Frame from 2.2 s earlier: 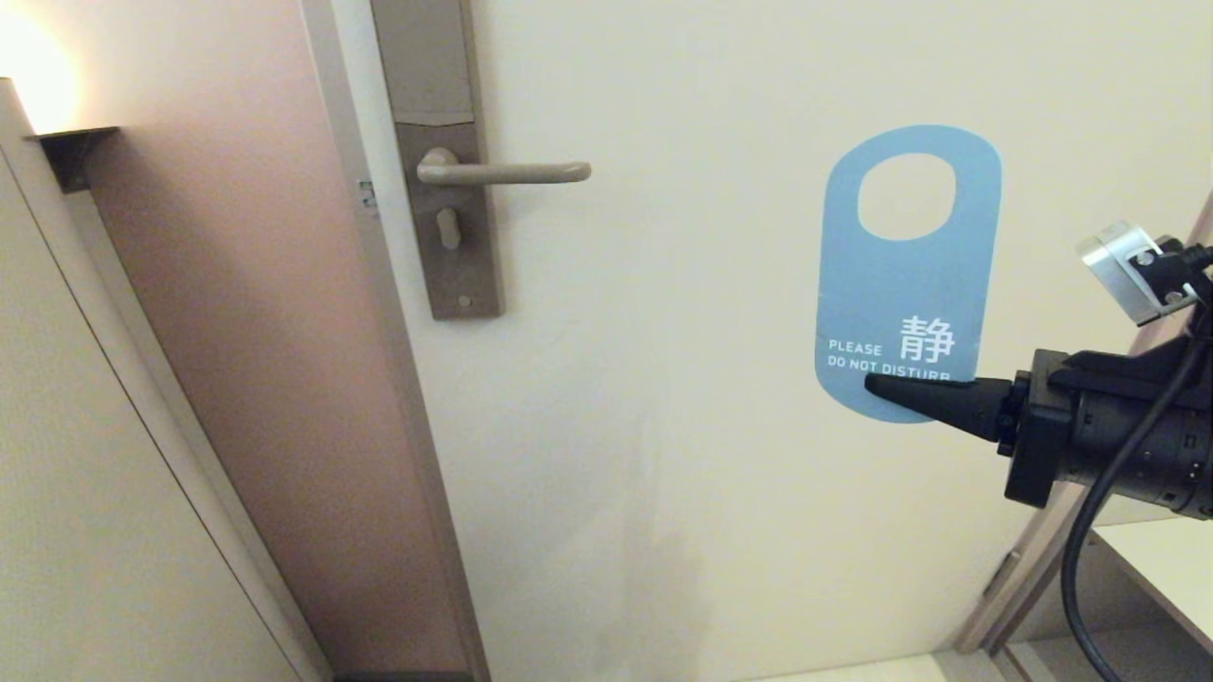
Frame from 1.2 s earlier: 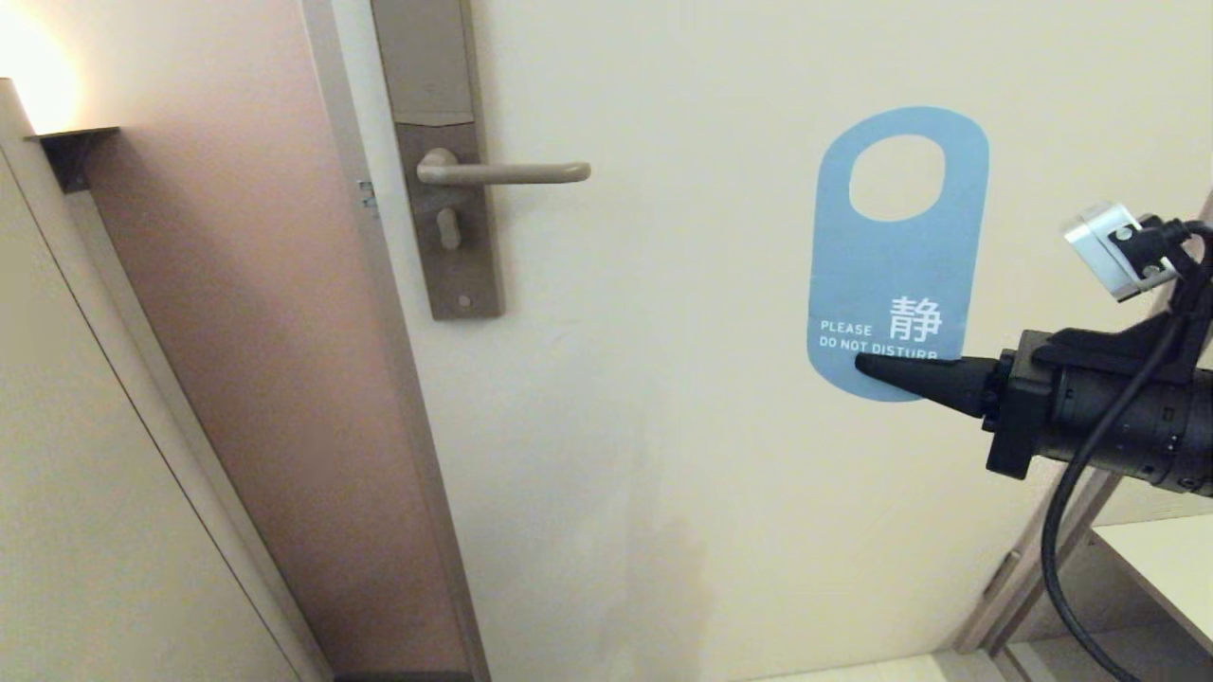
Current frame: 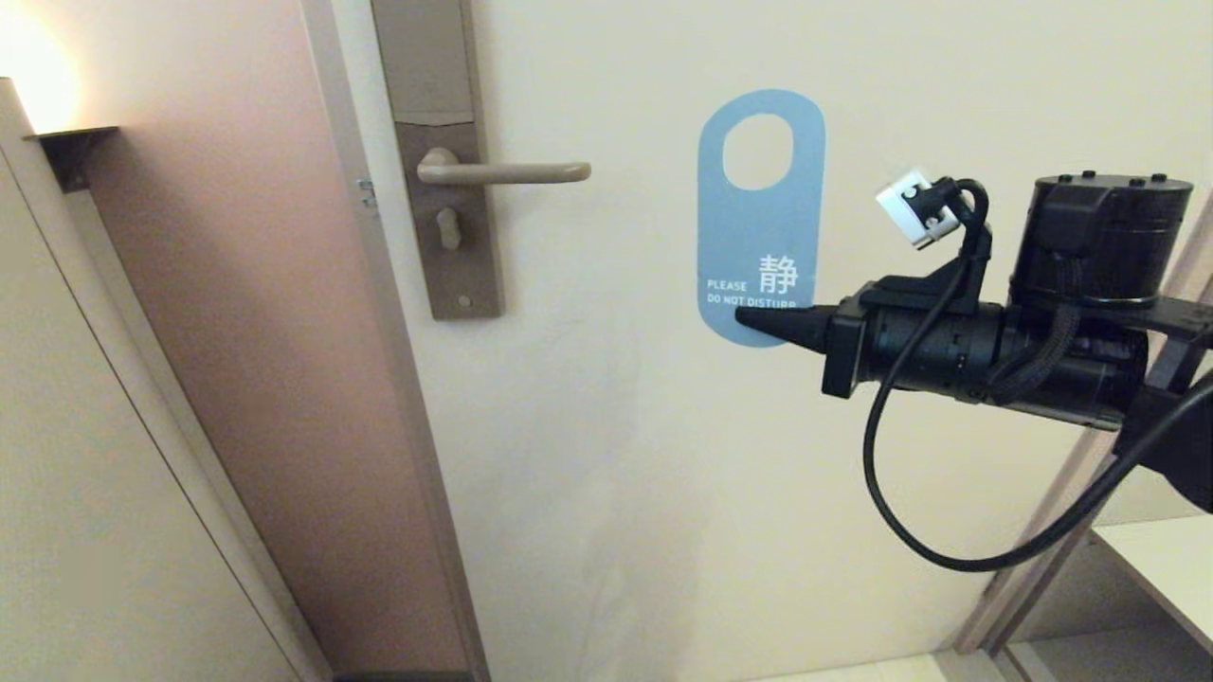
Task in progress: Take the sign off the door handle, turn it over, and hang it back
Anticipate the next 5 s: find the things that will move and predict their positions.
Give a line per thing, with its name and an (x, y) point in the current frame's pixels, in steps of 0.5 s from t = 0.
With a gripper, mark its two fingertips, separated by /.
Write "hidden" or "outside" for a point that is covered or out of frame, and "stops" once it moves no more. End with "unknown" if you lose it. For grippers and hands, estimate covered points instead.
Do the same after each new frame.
blue and white door sign: (760, 218) (704, 196) (686, 175) (681, 168) (654, 195) (635, 204) (618, 210) (607, 221) (591, 228) (574, 234) (557, 241)
robot's right gripper: (739, 309)/(741, 308) (683, 295)/(684, 294) (664, 264)/(666, 264) (661, 252)/(663, 252) (642, 276)/(643, 275) (627, 267)/(629, 266) (611, 283)/(613, 282) (598, 295)/(600, 294) (582, 306)/(584, 305) (579, 309)/(581, 308) (552, 315)/(554, 313)

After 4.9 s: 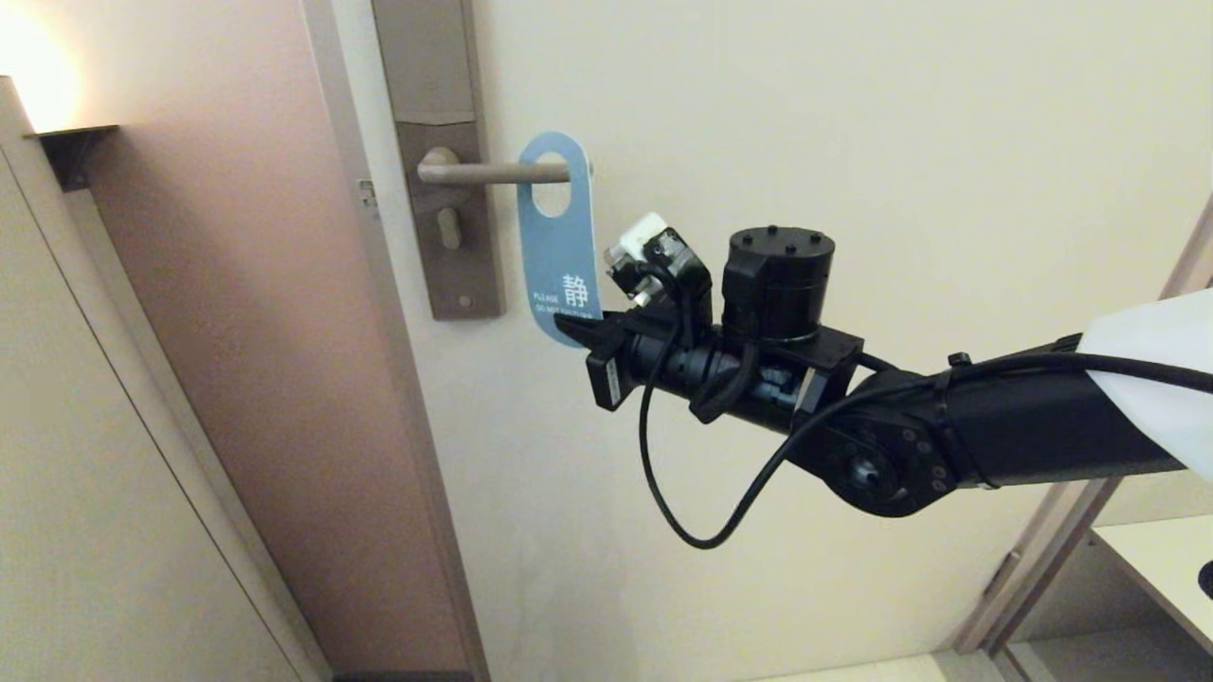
blue and white door sign: (559, 239) (551, 247) (561, 245) (565, 242) (541, 232) (516, 239) (500, 245) stops
robot's right gripper: (556, 313)/(558, 312) (532, 323)/(534, 321) (564, 319)/(566, 317) (564, 328)/(566, 327) (536, 312)/(538, 311) (505, 320)/(507, 319) (485, 333)/(505, 321) (442, 360)/(512, 316) (429, 347)/(522, 292) (471, 333)/(572, 282) (498, 322)/(578, 283)

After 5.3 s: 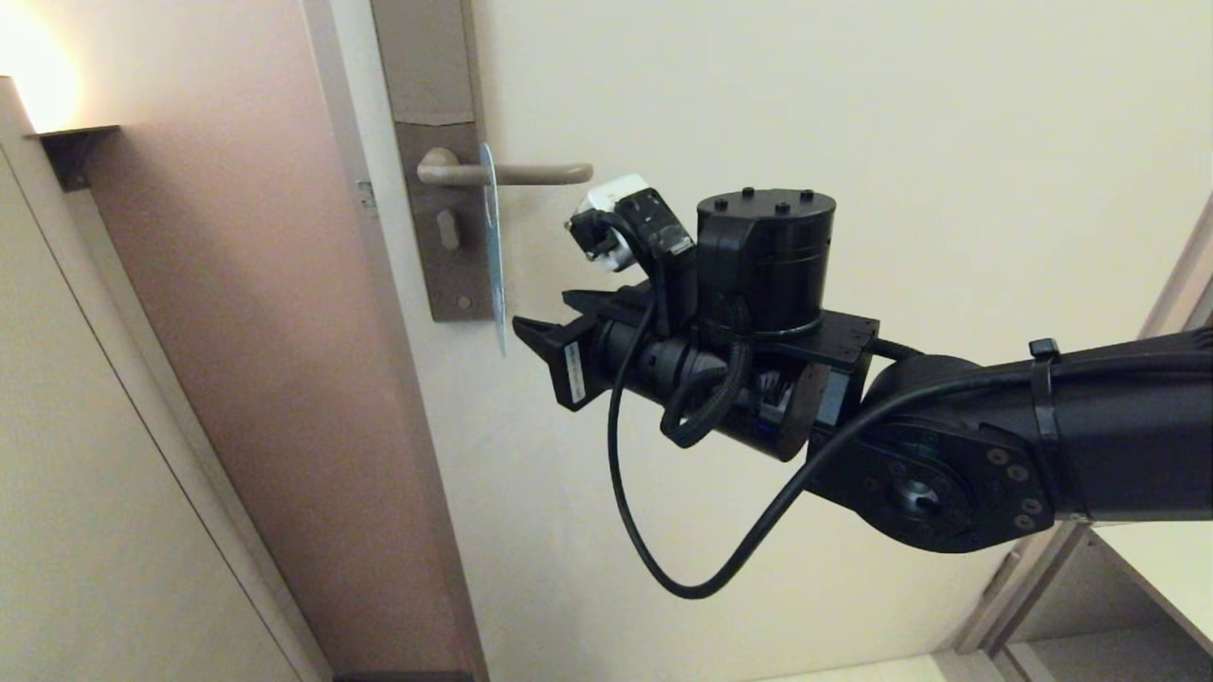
blue and white door sign: (495, 248) (497, 248) (498, 248) (486, 248) (470, 244) (469, 244) (465, 244) (455, 244) (446, 243) stops
robot's right gripper: (516, 314)/(565, 291) (535, 294)/(537, 294) (517, 277)/(519, 276) (489, 270)/(491, 270) (448, 246)/(450, 245) (452, 249)/(454, 248) (446, 261)/(448, 261) (434, 223)/(436, 222) (424, 252)/(426, 252) (447, 265)/(449, 264) (461, 276)/(463, 276)

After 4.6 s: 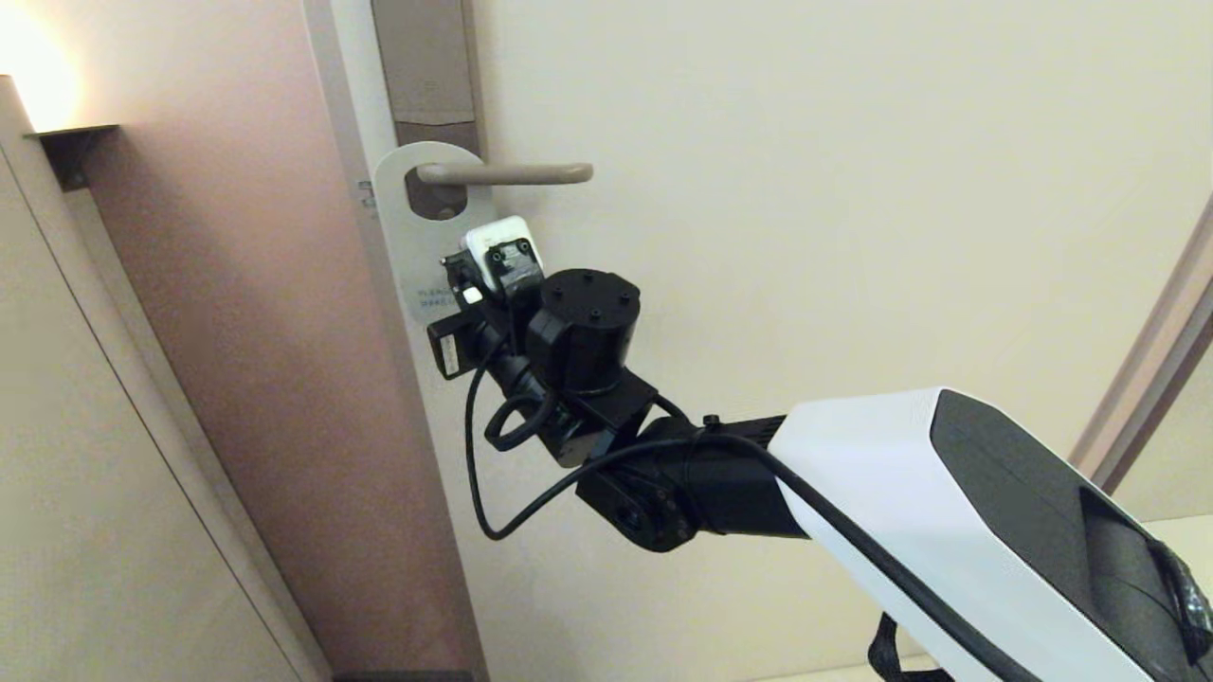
robot's right gripper: (452, 268)/(454, 267) (462, 274)/(463, 274) (462, 256)/(464, 255) (469, 256)/(471, 256) (456, 251)/(459, 250) (477, 284)/(479, 283) (563, 319)/(564, 318) (728, 348)/(729, 348) (947, 406)/(949, 406) (1096, 461)/(1099, 461) (1195, 536)/(1198, 536)

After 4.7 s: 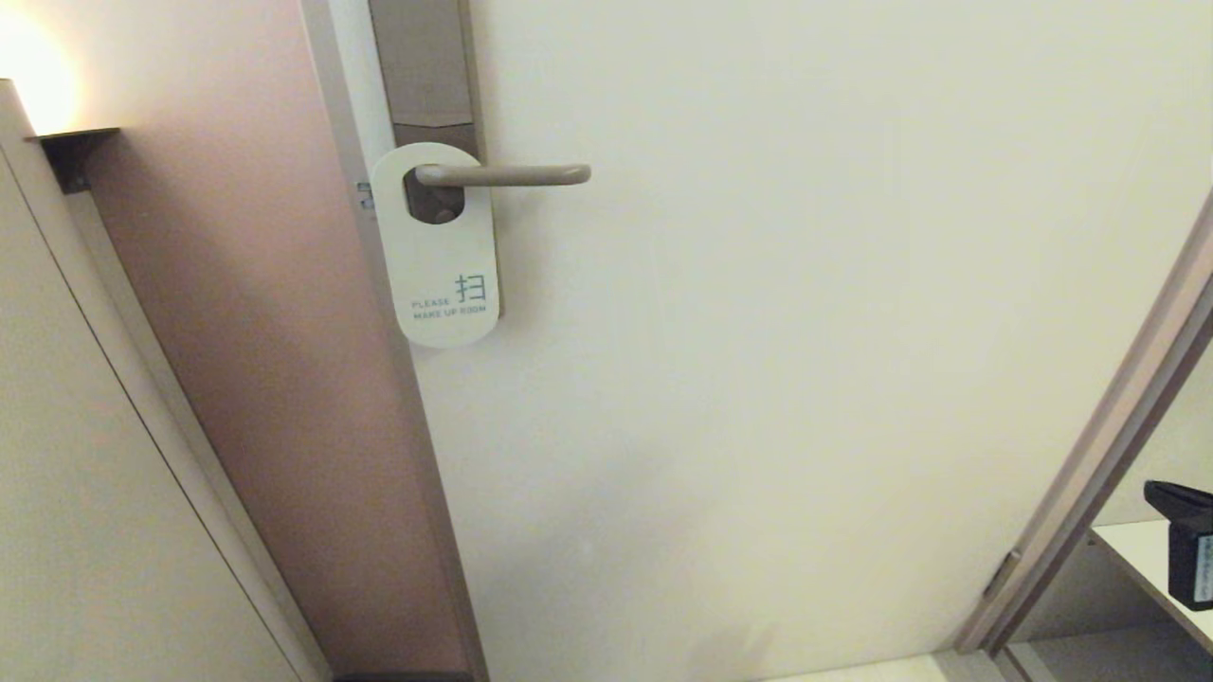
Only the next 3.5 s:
robot's right gripper: (1149, 482)/(1152, 481) outside outside outside outside outside outside outside

